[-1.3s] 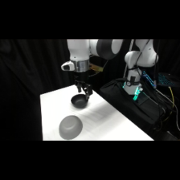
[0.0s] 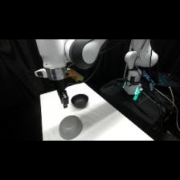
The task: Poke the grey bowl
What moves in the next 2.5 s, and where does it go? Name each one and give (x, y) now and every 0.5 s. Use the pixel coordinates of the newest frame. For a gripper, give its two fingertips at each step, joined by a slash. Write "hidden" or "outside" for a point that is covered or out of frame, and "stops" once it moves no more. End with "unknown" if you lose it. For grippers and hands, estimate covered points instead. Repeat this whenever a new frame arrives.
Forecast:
black two-finger gripper: (66, 107)/(62, 102) (65, 110)/(64, 109) (67, 117)/(67, 116) (69, 121)/(69, 120) (67, 119)/(67, 118) (68, 110)/(64, 104)

